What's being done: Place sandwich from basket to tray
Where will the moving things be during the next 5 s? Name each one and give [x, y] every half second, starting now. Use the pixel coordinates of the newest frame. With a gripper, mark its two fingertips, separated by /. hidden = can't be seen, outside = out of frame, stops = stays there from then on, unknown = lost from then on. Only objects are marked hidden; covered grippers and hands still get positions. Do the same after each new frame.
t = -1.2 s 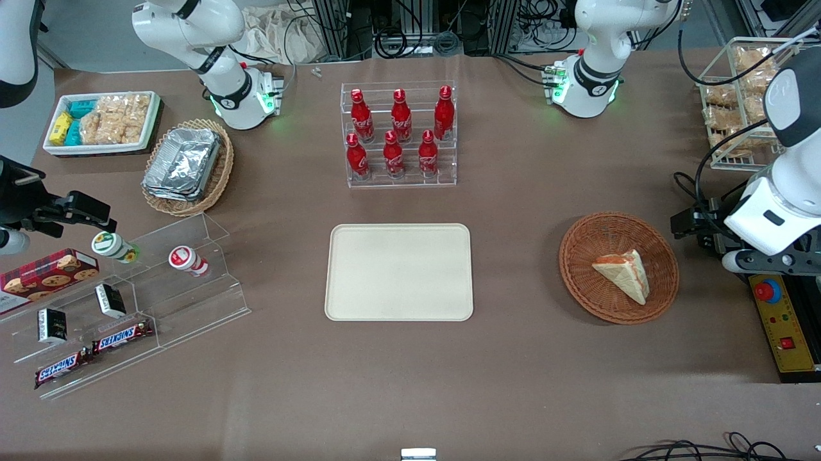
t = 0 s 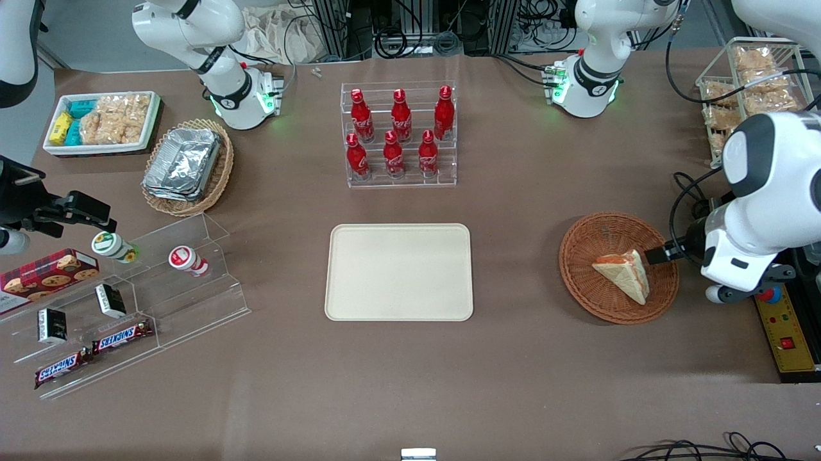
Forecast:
triangular sandwich: [625, 273] [625, 273] [625, 273] [625, 273] [624, 274] [626, 277] [637, 276] [621, 266] [549, 267] hidden hidden
gripper: [653, 262]/[693, 247] [642, 277]/[672, 256] [625, 276]/[651, 255] [618, 280]/[637, 255] [618, 286]/[630, 268] [620, 284]/[627, 274] [637, 283]/[641, 276] [640, 266]/[646, 261] [545, 257]/[552, 255] [469, 282]/[475, 282] [451, 284]/[457, 283]

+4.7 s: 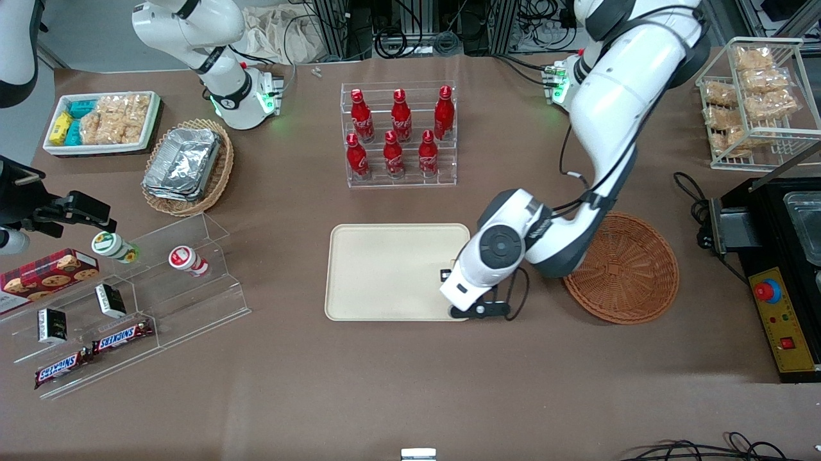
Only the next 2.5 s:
gripper: [460, 284]/[467, 284] [449, 283]/[456, 283] [444, 281]/[473, 278] [484, 281]/[524, 273] [542, 260]/[587, 249] [615, 254]/[664, 245]

